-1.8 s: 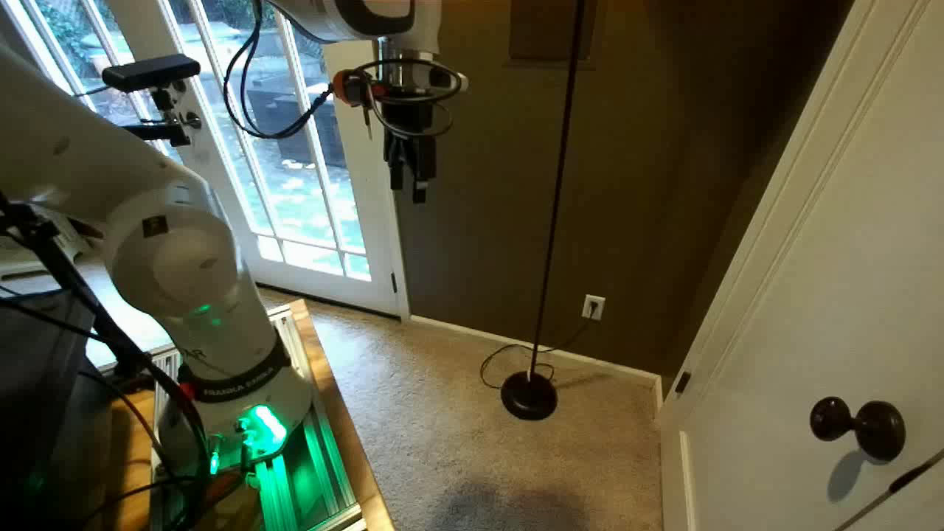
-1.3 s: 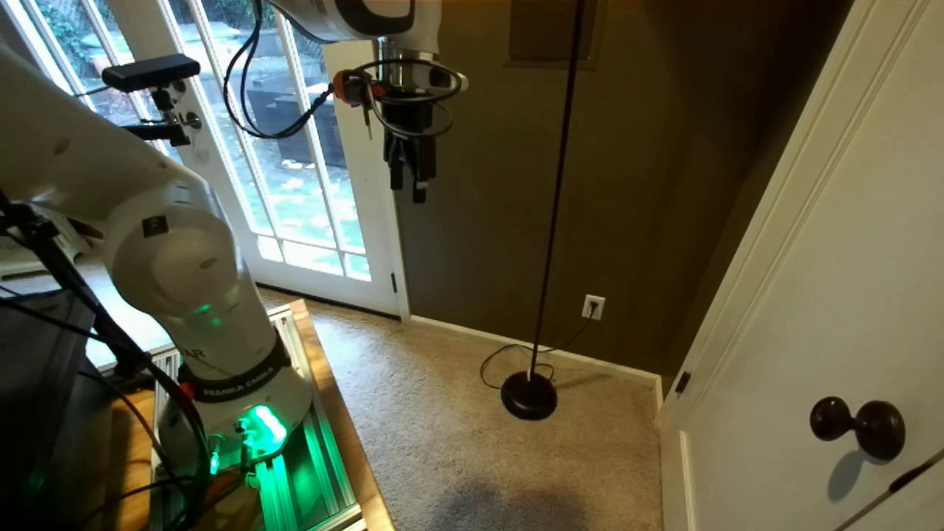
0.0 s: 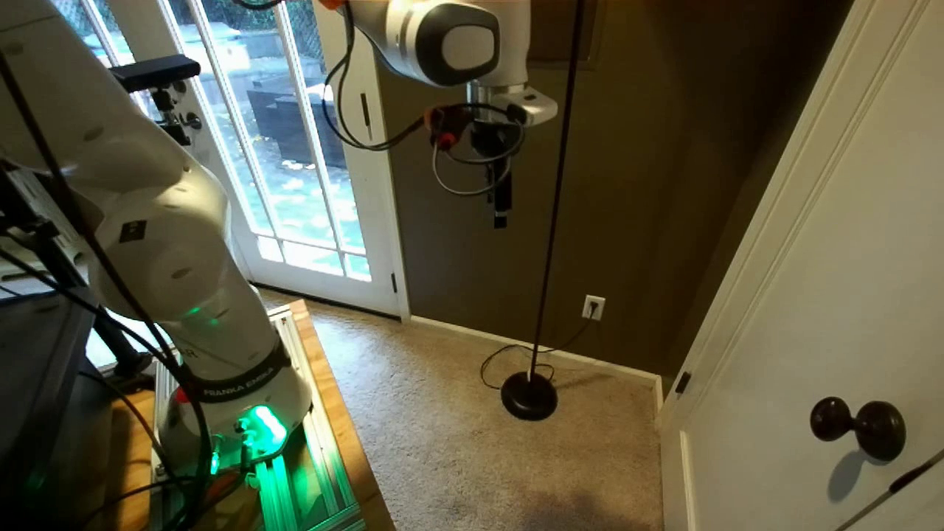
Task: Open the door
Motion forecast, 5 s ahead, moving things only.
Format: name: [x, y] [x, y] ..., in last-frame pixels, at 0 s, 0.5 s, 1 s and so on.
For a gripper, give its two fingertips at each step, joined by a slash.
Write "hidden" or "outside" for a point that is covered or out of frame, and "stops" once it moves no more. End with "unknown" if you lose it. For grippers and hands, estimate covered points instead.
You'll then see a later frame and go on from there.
gripper: [500, 225]/[494, 203] [587, 252]/[587, 225] [652, 277]/[646, 251] [694, 323]/[681, 292] [737, 362]/[715, 324] [748, 370]/[724, 330] [770, 379]/[745, 338] [801, 406]/[773, 363] [832, 430]/[800, 385] [840, 437]/[815, 403] [837, 437]/[823, 417]

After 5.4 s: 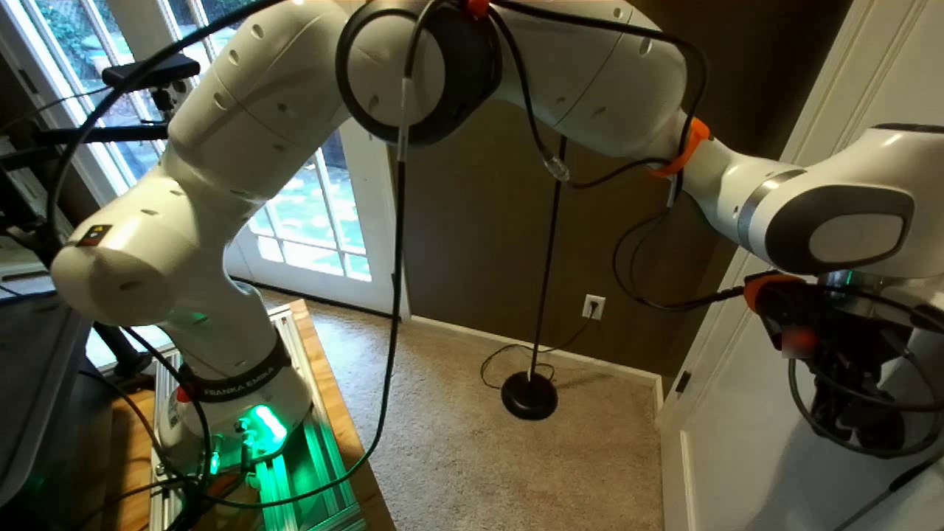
white door with dark knob: [829, 310] [829, 310] [829, 310] [829, 310] [829, 310] [829, 310] [826, 304] [817, 289] [808, 274] [802, 269] [799, 276]
gripper: [835, 438]/[822, 416] [832, 440]/[823, 416] [829, 439]/[822, 414] [826, 439]/[824, 413] [823, 439]/[824, 412] [820, 438]/[824, 411] [815, 436]/[822, 409] [781, 425]/[791, 399] [687, 405]/[707, 367] [676, 429]/[696, 366] [712, 464]/[708, 382]

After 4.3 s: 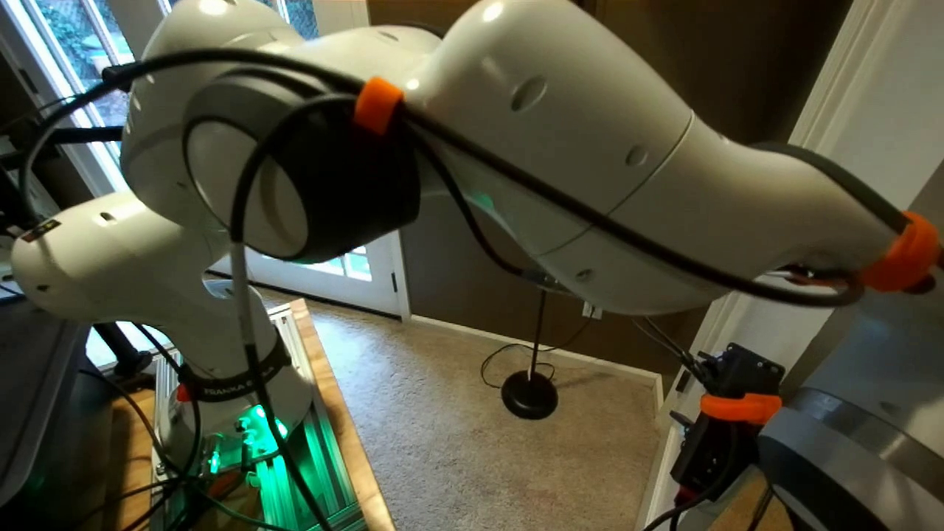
white door with dark knob: [804, 265] [800, 272] [797, 279] [799, 281] [799, 282] [798, 281] [791, 276] [754, 271] [701, 251] [652, 246] [635, 232]
gripper: [670, 418]/[695, 365] [685, 448]/[693, 375] [759, 465]/[741, 378] [804, 466]/[787, 378] [860, 506]/[843, 407] [873, 483]/[868, 392] [842, 455]/[841, 373] [773, 433]/[766, 353] [682, 371]/[669, 301] [622, 311]/[608, 250] [549, 262]/[536, 210]

